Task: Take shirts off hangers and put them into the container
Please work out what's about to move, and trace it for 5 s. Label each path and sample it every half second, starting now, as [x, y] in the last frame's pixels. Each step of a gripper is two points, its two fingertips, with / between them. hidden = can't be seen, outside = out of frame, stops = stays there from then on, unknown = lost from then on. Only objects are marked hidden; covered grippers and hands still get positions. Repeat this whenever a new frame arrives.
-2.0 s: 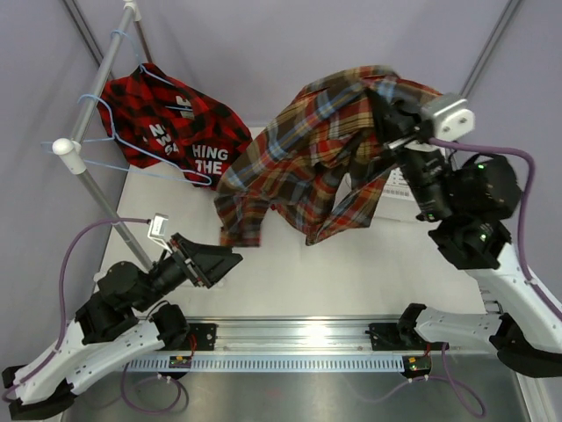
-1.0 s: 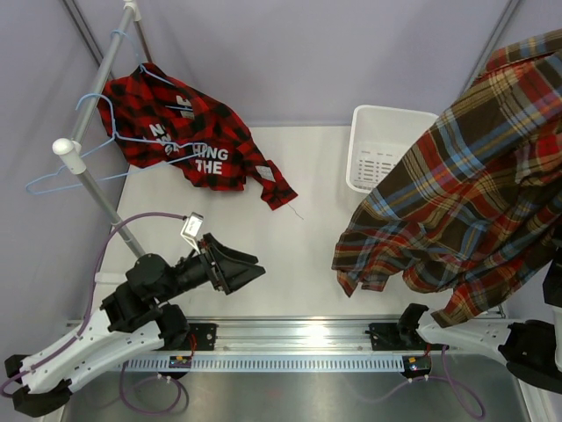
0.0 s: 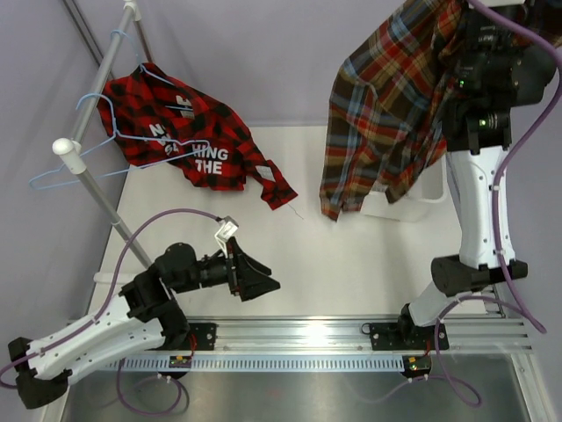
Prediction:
brown multicolour plaid shirt: [406, 101] [417, 66] [426, 101] [421, 98] [415, 94] [411, 105] [401, 99] [396, 123] [414, 125] [413, 142] [406, 157]
robot's left gripper: [272, 272]/[280, 284] [276, 276]/[286, 290] [277, 276]/[287, 291] [279, 275]/[290, 289] [277, 271]/[287, 285] [274, 270]/[285, 283] [272, 266]/[281, 279] [267, 267]/[276, 280] stops
robot's right gripper: outside outside outside outside outside [442, 21]/[442, 21] outside [412, 61]/[412, 61] [463, 47]/[463, 47] [455, 75]/[455, 75] [415, 102]/[415, 102]

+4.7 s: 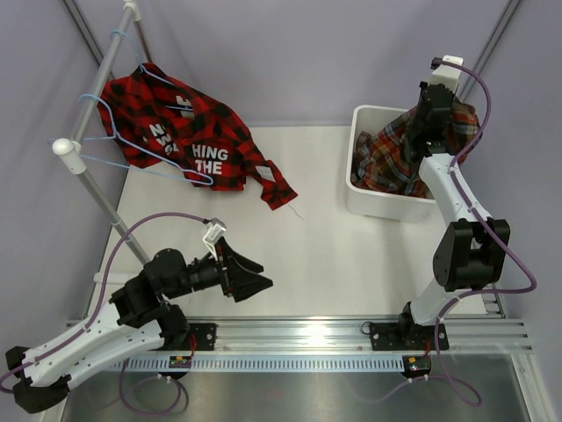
brown multicolour plaid shirt: [411, 153] [401, 160] [396, 165] stops
robot's left gripper: [263, 268]/[273, 281] [261, 267]/[269, 280] [261, 268]/[268, 281] [258, 266]/[265, 280] [254, 265]/[265, 276] [271, 270]/[277, 286] [276, 275]/[280, 292] stops
robot's right gripper: [446, 92]/[446, 92] [387, 127]/[387, 127] [372, 171]/[373, 171] [354, 159]/[379, 167] [374, 58]/[411, 61] [300, 96]/[315, 79] [260, 101]/[266, 77] [239, 124]/[243, 102] [225, 126]/[228, 103] [211, 129]/[212, 104] [211, 125]/[216, 104]

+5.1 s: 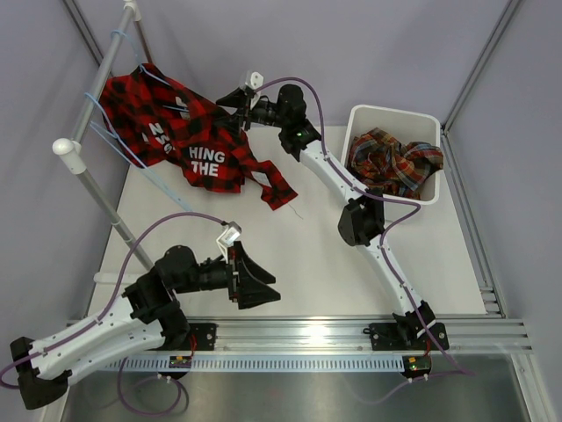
red and black checked shirt: [182, 137] [182, 137] [183, 135] [187, 124] [189, 120] [200, 114] [250, 109] [307, 117] [326, 174] [323, 185] [320, 195]
light blue wire hanger: [155, 92] [155, 92] [153, 89] [156, 73] [158, 67] [171, 58] [231, 42] [283, 46] [293, 93] [299, 114] [300, 128]
robot's left gripper: [276, 280]/[281, 295] [276, 279]/[280, 295] [276, 278]/[279, 294] [276, 281]/[278, 296] [273, 281]/[273, 297] [273, 281]/[274, 297] [276, 276]/[278, 289] [267, 231]/[269, 247] [275, 152]/[287, 162] [255, 112]/[272, 113] [238, 73]/[255, 70]
robot's right gripper: [211, 123]/[216, 104] [212, 113]/[214, 106] [212, 105]/[212, 105] [212, 83]/[212, 83] [213, 80]/[213, 80] [221, 64]/[221, 64] [284, 37]/[284, 37] [347, 36]/[347, 36] [360, 94]/[360, 94] [374, 113]/[374, 113] [371, 132]/[371, 132]

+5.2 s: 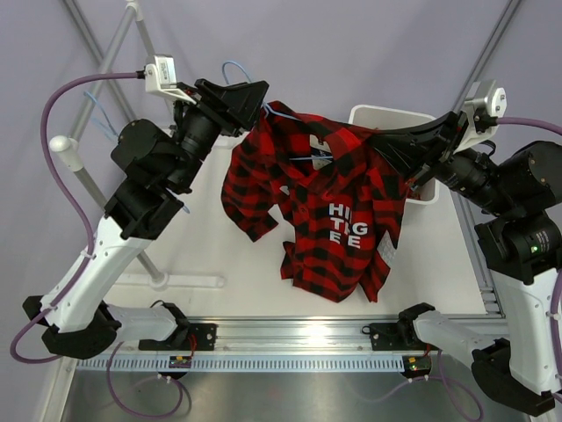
red and black checked shirt: [320, 198] [320, 198] [316, 201] [313, 205] [309, 205] [305, 201] [308, 194] [312, 187] [312, 215] [317, 239] [318, 243]
light blue wire hanger: [299, 133] [299, 133] [296, 137] [293, 141] [286, 141] [280, 137] [281, 129] [282, 120] [295, 134] [293, 176] [277, 183]
robot's left gripper: [247, 83]/[264, 81] [258, 94]/[265, 93] [263, 97]/[263, 97] [258, 101]/[259, 101] [249, 100]/[250, 100] [242, 97]/[243, 97] [237, 110]/[237, 110] [242, 106]/[243, 106] [260, 95]/[260, 95] [274, 145]/[275, 146] [256, 131]/[256, 131]
robot's right gripper: [370, 133]/[370, 133] [369, 133]/[369, 133] [362, 147]/[377, 123] [364, 170]/[389, 133] [366, 169]/[374, 158] [377, 160]/[377, 160] [432, 90]/[432, 90] [446, 126]/[446, 126] [357, 142]/[357, 142] [353, 138]/[380, 131] [350, 177]/[366, 158]

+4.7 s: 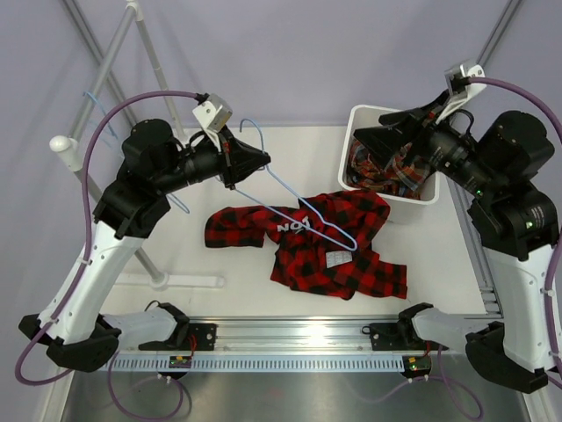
light blue wire hanger: [283, 193] [272, 174] [261, 155] [254, 152] [249, 153] [250, 156] [263, 147] [231, 131] [195, 128] [175, 120] [155, 111]
robot's left gripper: [268, 155]/[269, 156] [248, 117]/[249, 117] [250, 117]/[251, 118] [242, 119]/[243, 119] [240, 119]/[241, 119] [229, 112]/[250, 124] [227, 123]/[252, 149] [218, 196]/[227, 235] [241, 251]/[245, 279] [251, 261]/[253, 285] [250, 262]/[252, 287]
robot's right gripper: [357, 130]/[381, 117] [352, 201]/[363, 180] [346, 200]/[357, 179] [344, 193]/[357, 173] [342, 178]/[342, 178] [336, 183]/[336, 183] [340, 179]/[340, 179] [317, 155]/[317, 155] [264, 138]/[264, 138] [240, 102]/[240, 102] [224, 114]/[224, 114]

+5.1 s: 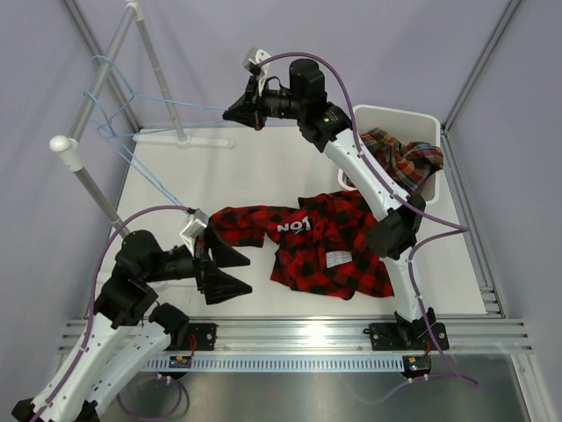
red and black checked shirt: [318, 243] [318, 243] [318, 243] [318, 243] [310, 209] [288, 118] [338, 97] [359, 67] [458, 135] [424, 112] [426, 106]
light blue wire hanger: [149, 108] [147, 111] [144, 114] [137, 112] [132, 109] [127, 106] [136, 105] [130, 106] [137, 108] [129, 108] [131, 107]
light blue wire hanger: [131, 153] [129, 149] [128, 146] stops
robot's left gripper: [250, 262]/[252, 287] [244, 256]/[250, 281] [245, 241]/[253, 261] [242, 244]/[249, 268] [243, 247]/[249, 271] [241, 252]/[246, 277] [244, 259]/[246, 284] [247, 263]/[250, 287] [247, 266]/[250, 290] [255, 259]/[259, 279] [260, 255]/[264, 273]
robot's right gripper: [224, 116]/[224, 116] [253, 144]/[277, 127] [281, 212]/[305, 200] [273, 240]/[295, 222] [303, 221]/[303, 221] [290, 113]/[290, 113] outside outside outside outside outside

